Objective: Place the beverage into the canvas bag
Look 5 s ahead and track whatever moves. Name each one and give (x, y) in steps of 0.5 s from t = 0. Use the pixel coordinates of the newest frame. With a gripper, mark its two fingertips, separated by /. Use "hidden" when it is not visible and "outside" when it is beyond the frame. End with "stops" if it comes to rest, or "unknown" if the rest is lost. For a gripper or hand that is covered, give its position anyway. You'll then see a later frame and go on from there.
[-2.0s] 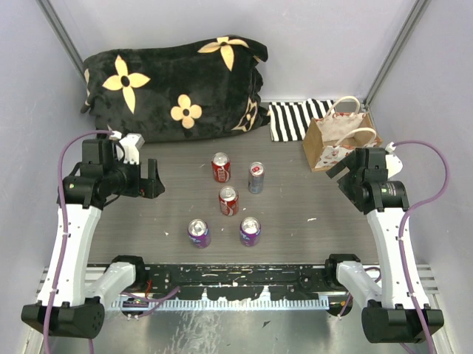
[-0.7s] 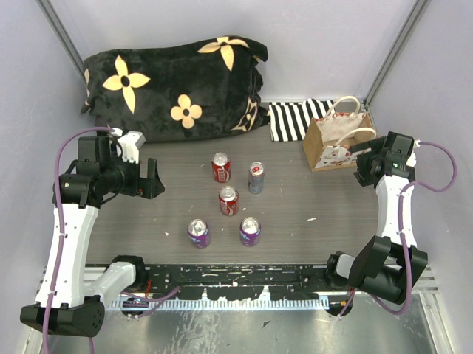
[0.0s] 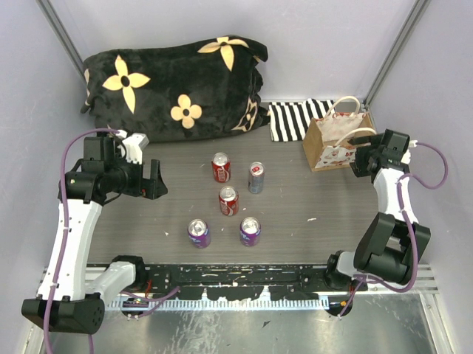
brown canvas bag: (341, 140) (341, 140) (333, 155) (324, 168) (305, 189) (294, 196) (291, 193) stops
robot's left gripper: (143, 185)/(167, 189) (146, 184)/(169, 188) (151, 174)/(173, 178) (159, 165)/(178, 169) (159, 169)/(178, 174) (159, 172)/(177, 178) (160, 175)/(178, 180) (161, 177)/(179, 182) (161, 178)/(179, 183) (161, 178)/(180, 183) (195, 163)/(213, 177)
robot's right gripper: (350, 142)/(352, 163) (349, 148)/(350, 158) (348, 155)/(349, 155) (344, 175)/(344, 175) (323, 186)/(324, 186) (310, 189)/(310, 189) (308, 186)/(309, 187) (306, 188)/(307, 188) (305, 184)/(315, 186) (317, 156)/(340, 161) (320, 148)/(344, 153)

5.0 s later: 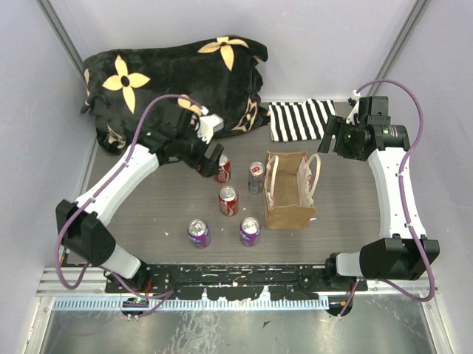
slim silver can: (256, 178) (256, 178) (256, 178) (256, 178) (256, 178) (256, 177) (252, 174) (262, 124) (287, 145) (293, 161) (293, 171)
robot's left gripper: (202, 158)/(219, 172) (231, 156)/(244, 174) (246, 162)/(257, 181) (252, 161)/(262, 180) (253, 165)/(261, 180) (256, 166)/(262, 177) (252, 164)/(259, 175) (262, 109)/(271, 122) (285, 120)/(292, 135) (293, 145)/(300, 160) (295, 159)/(300, 172)
robot's right gripper: (319, 150)/(343, 155) (319, 153)/(343, 159) (319, 154)/(343, 160) (320, 155)/(344, 161) (324, 157)/(348, 164) (325, 159)/(349, 166) (325, 158)/(349, 166) (324, 160)/(350, 168) (327, 159)/(353, 169) stops

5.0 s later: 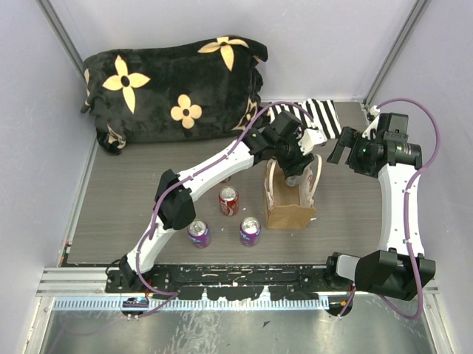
robot's left gripper: (295, 159)/(301, 172) (297, 160)/(303, 173) (295, 165)/(301, 177) (293, 165)/(301, 183) (293, 156)/(303, 178) (287, 134)/(302, 155) (200, 121)/(221, 131) (206, 145)/(226, 154) (210, 155)/(230, 165) (210, 160)/(229, 170) (213, 160)/(227, 168)

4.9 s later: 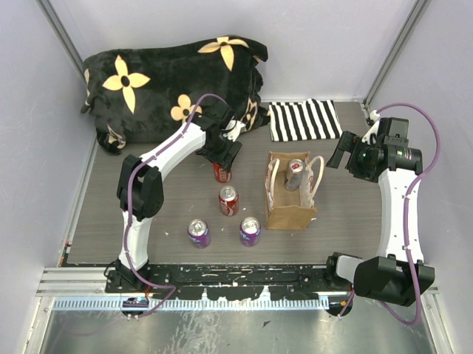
red cola can: (222, 167) (244, 110) (288, 140) (284, 160) (279, 170) (278, 175) (276, 178) stops
robot's left gripper: (214, 162)/(227, 170) (232, 102)/(247, 111) (275, 132)/(286, 145) (277, 153)/(284, 168) (272, 158)/(279, 174) (271, 165)/(277, 180) (270, 168)/(276, 183) (270, 171)/(276, 186) (273, 168)/(281, 187) (277, 156)/(288, 178) (225, 108)/(244, 127)

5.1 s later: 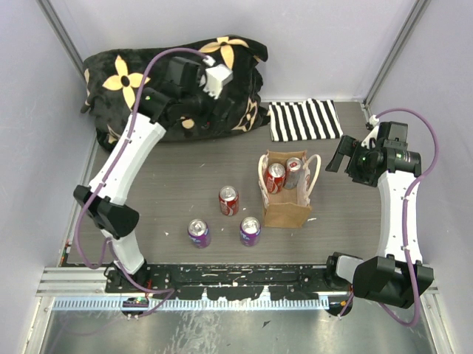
red cola can: (228, 201) (228, 201) (228, 201) (228, 201) (228, 201) (225, 193) (213, 146) (256, 122) (292, 154) (295, 184) (293, 188)
robot's left gripper: (208, 112)/(229, 128) (212, 176)/(228, 193) (216, 184)/(233, 200) (220, 186)/(237, 203) (220, 188)/(236, 205) (222, 192)/(232, 203) (203, 118)/(217, 128) (255, 124)/(267, 138) (282, 146)/(291, 162) (286, 171)/(294, 187) (286, 176)/(293, 192)

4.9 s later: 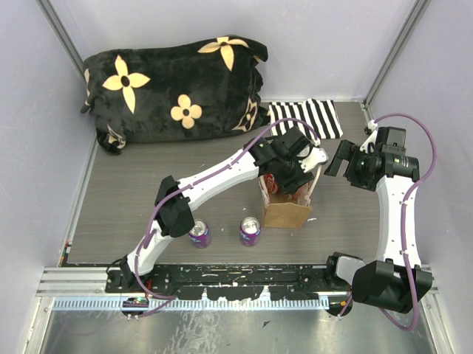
purple soda can: (250, 232) (250, 232) (250, 232) (250, 232) (250, 232) (250, 232) (250, 232) (250, 232) (250, 232) (247, 226) (228, 181)
robot's left gripper: (286, 175)/(293, 190) (286, 179)/(292, 194) (287, 180)/(293, 195) (288, 175)/(298, 196) (286, 165)/(297, 189) (221, 174)/(232, 198) (229, 208)/(236, 231) (241, 216)/(247, 241) (248, 216)/(255, 241) (249, 221)/(254, 237) (226, 199)/(234, 214)

